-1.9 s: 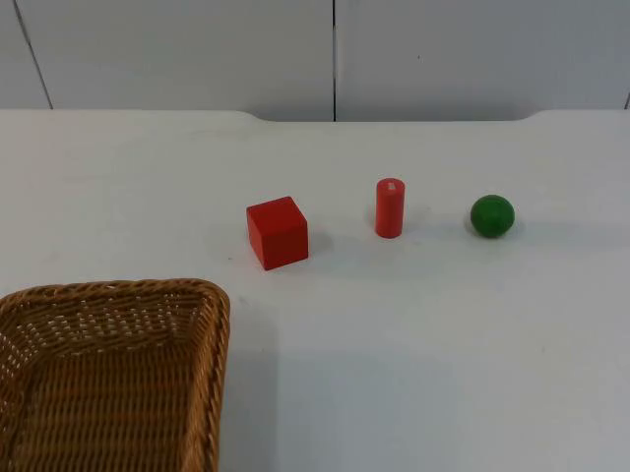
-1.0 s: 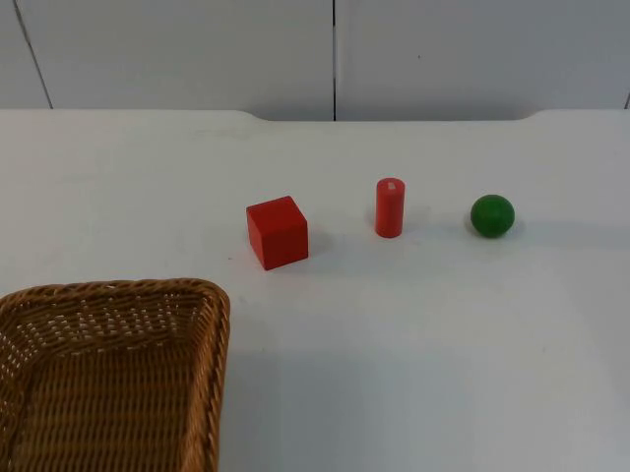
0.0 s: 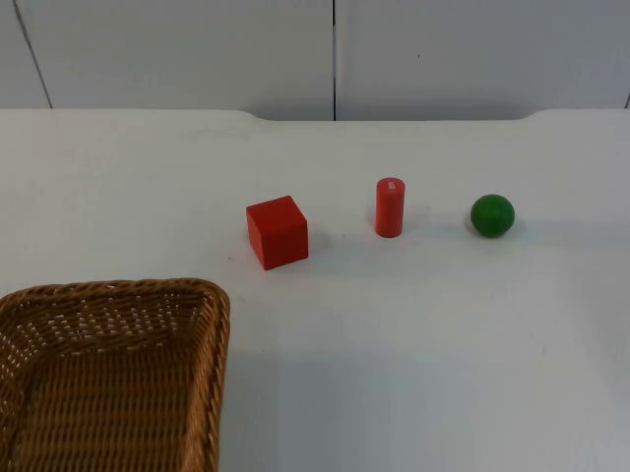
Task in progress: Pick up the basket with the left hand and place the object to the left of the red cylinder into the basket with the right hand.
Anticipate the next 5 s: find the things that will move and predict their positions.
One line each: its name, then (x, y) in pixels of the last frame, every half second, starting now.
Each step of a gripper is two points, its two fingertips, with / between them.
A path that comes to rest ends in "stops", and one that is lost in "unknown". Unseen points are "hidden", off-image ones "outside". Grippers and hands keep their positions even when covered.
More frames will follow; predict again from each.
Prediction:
brown wicker basket: (108, 382) (108, 382) (108, 382) (108, 382) (108, 382) (108, 381) (99, 374) (112, 357) (116, 342) (104, 308) (98, 315)

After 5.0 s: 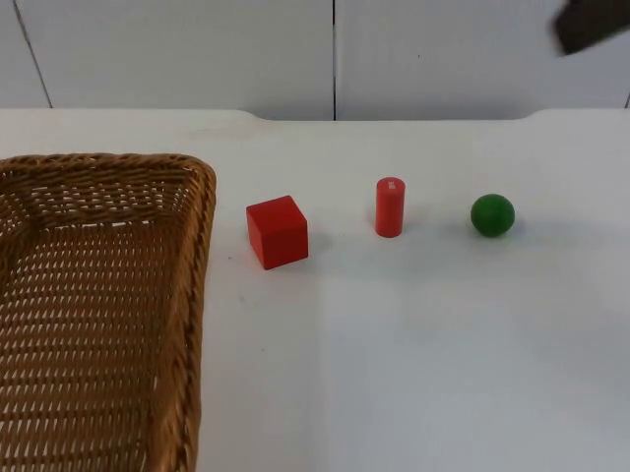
red cube: (278, 232) (278, 232) (278, 232) (278, 232) (280, 193) (259, 135) (220, 82) (115, 181) (117, 284) (123, 302) (139, 297)
right gripper: (565, 47)/(557, 39) (275, 172)/(257, 183) (245, 220)/(227, 216) (243, 250)/(226, 240) (263, 222)/(235, 210) (250, 168)/(211, 153) (207, 123)/(165, 99) (125, 238)/(57, 240) (88, 284)/(33, 277) outside outside

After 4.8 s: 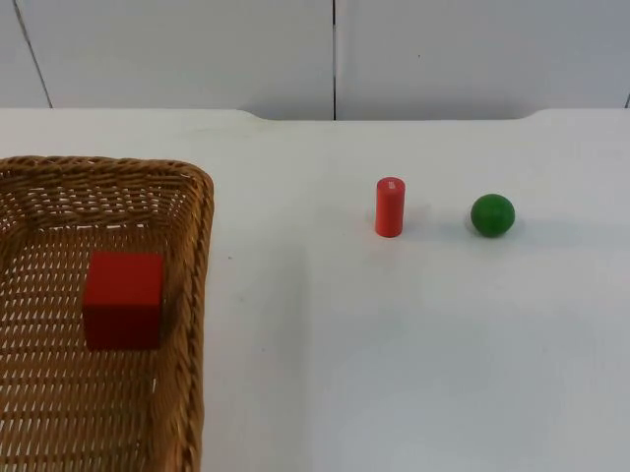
brown wicker basket: (99, 318) (123, 314) (147, 310) (245, 332) (265, 343) stops
red cube: (123, 301) (163, 292) (204, 282) (303, 297) (321, 310) stops
left gripper: outside outside (67, 269)/(53, 277) (175, 296)/(161, 303) (212, 317)/(168, 337) (175, 214)/(102, 236) (123, 82)/(22, 103) outside outside outside outside

